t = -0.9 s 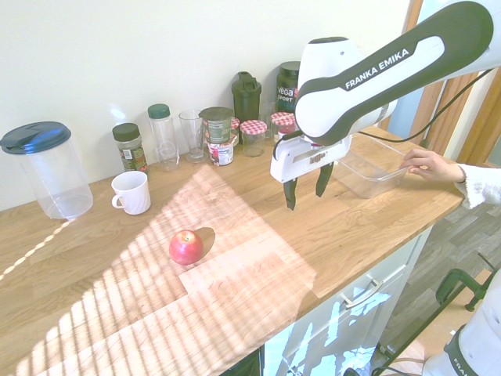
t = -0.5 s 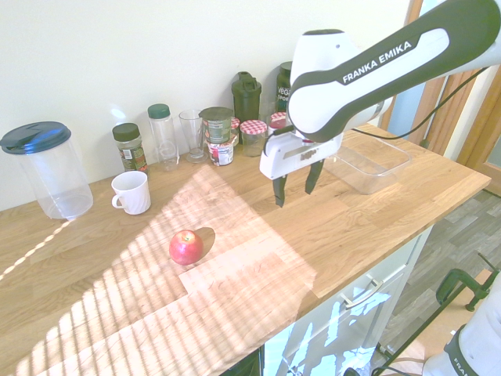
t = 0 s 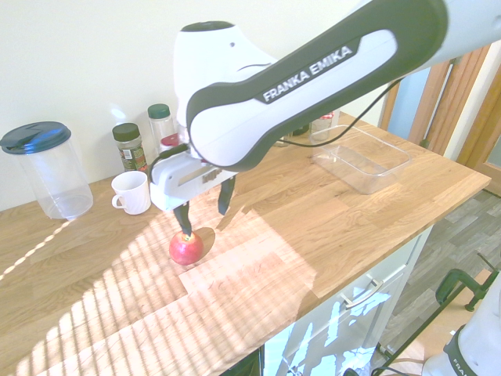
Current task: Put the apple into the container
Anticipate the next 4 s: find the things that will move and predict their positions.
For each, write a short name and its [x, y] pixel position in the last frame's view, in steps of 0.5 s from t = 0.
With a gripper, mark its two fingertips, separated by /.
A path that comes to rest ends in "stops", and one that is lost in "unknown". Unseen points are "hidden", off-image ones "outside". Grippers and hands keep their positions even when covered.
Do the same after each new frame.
red apple: [186, 248] [186, 248] [186, 248] [186, 247] [178, 233] [280, 157] [353, 132] [361, 157] [355, 157]
robot gripper: [188, 235]/[222, 214] [169, 257]/[200, 230] [172, 262]/[198, 235] [175, 264]/[198, 238] [164, 249]/[191, 226] [266, 167]/[293, 154] [339, 139]/[366, 131] [349, 162]/[373, 155] [343, 164]/[366, 157]

